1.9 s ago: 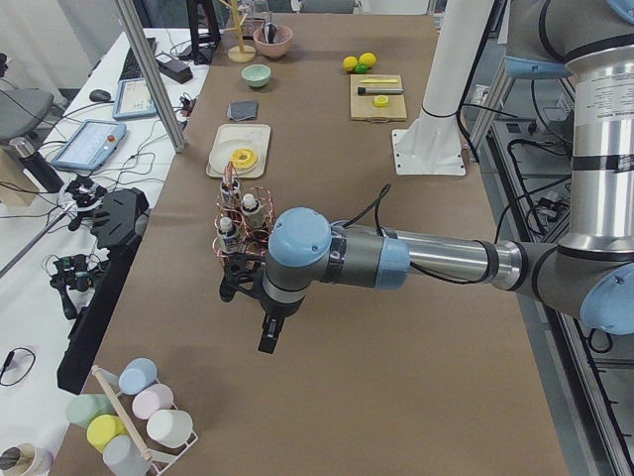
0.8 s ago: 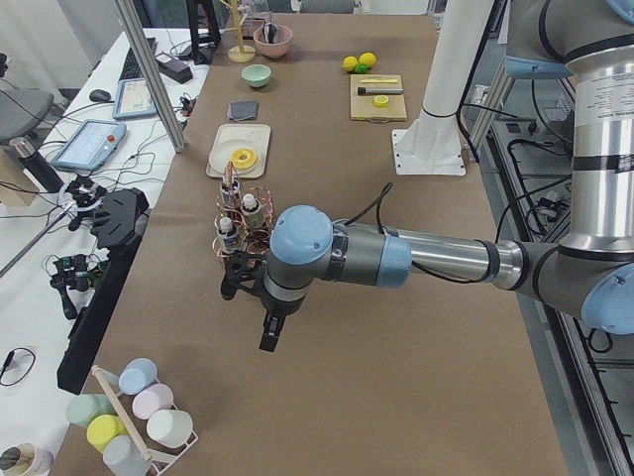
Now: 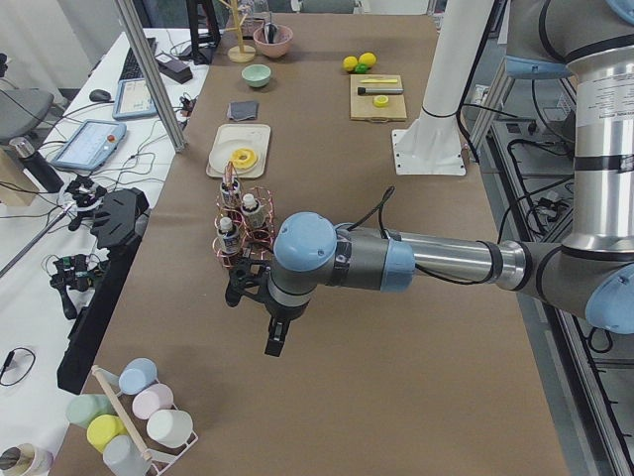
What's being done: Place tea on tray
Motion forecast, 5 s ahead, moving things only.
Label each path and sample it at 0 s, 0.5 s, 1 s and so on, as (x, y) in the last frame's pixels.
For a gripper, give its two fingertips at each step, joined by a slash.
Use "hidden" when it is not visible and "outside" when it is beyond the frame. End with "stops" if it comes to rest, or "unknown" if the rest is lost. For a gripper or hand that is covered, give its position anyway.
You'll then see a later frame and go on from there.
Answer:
robot's left gripper: (272, 347)/(282, 307) (271, 343)/(281, 304) (267, 319)/(277, 282) (268, 247)/(273, 216) (250, 208)/(254, 183) (250, 201)/(254, 179) (252, 206)/(256, 186) (249, 210)/(254, 191) (250, 210)/(254, 194) (250, 210)/(253, 197) (249, 203)/(250, 196)

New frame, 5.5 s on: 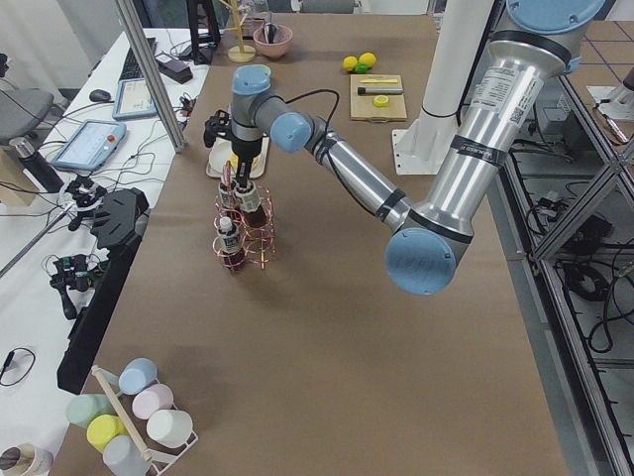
dark tea bottle with white cap: (251, 204) (262, 169) (274, 138) (293, 132) (312, 125) (317, 128) (321, 131) stops
robot's left gripper: (244, 185)/(246, 177) (254, 147)/(255, 139) (275, 104)/(275, 97) (302, 99)/(302, 93) (311, 108)/(311, 102) (318, 111)/(318, 106) (319, 113)/(320, 107) (320, 114)/(322, 100) (312, 123)/(314, 107) (287, 148)/(294, 131) (270, 165)/(279, 146)
robot's right gripper: outside outside outside outside outside outside outside outside outside (307, 32)/(309, 26) (315, 84)/(318, 75)

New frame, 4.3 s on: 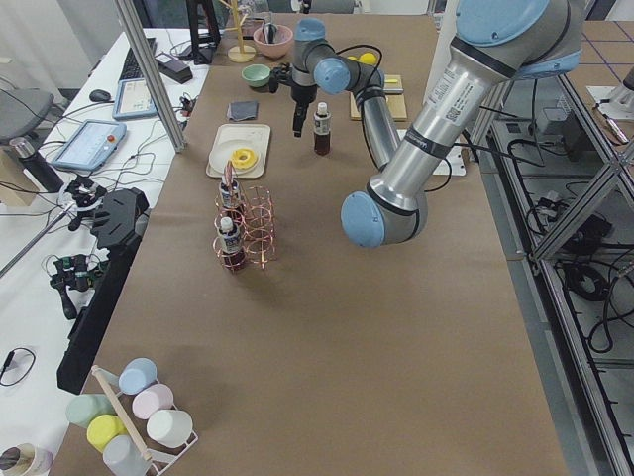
dark tea bottle with white cap: (322, 130) (322, 130) (322, 130) (319, 129) (310, 124) (301, 120) (286, 116) (259, 114) (239, 114) stops
robot's left gripper: (298, 137)/(303, 120) (273, 161)/(282, 143) (270, 167)/(279, 148) (273, 168)/(282, 149) (273, 169)/(282, 149) (274, 171)/(283, 151) (274, 171)/(283, 151) (274, 170)/(283, 150) (274, 170)/(283, 150) (274, 173)/(282, 152) (267, 174)/(276, 154)
robot's right gripper: (304, 13)/(306, 9) (314, 65)/(316, 58) (317, 101)/(320, 90) (319, 111)/(321, 99) (321, 112)/(322, 105) (308, 103)/(308, 98) (256, 85)/(258, 80) (233, 88)/(234, 83) (233, 94)/(234, 90) (233, 97)/(235, 90) (239, 77)/(242, 67)

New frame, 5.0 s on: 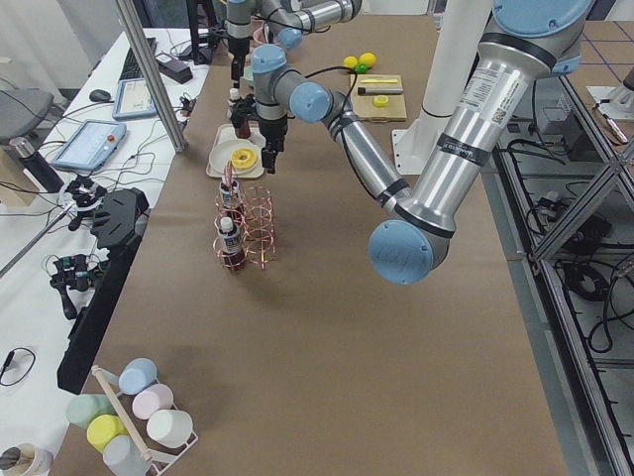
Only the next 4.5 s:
robot's left gripper: (268, 174)/(277, 154) (249, 201)/(262, 179) (238, 240)/(256, 215) (254, 271)/(273, 243) (260, 313)/(280, 282) (262, 325)/(281, 291) (265, 349)/(281, 310) (265, 355)/(281, 315) (270, 361)/(286, 322) (270, 360)/(286, 321)
robot's right gripper: (238, 80)/(241, 69) (260, 37)/(259, 26) (291, 9)/outside outside outside stops

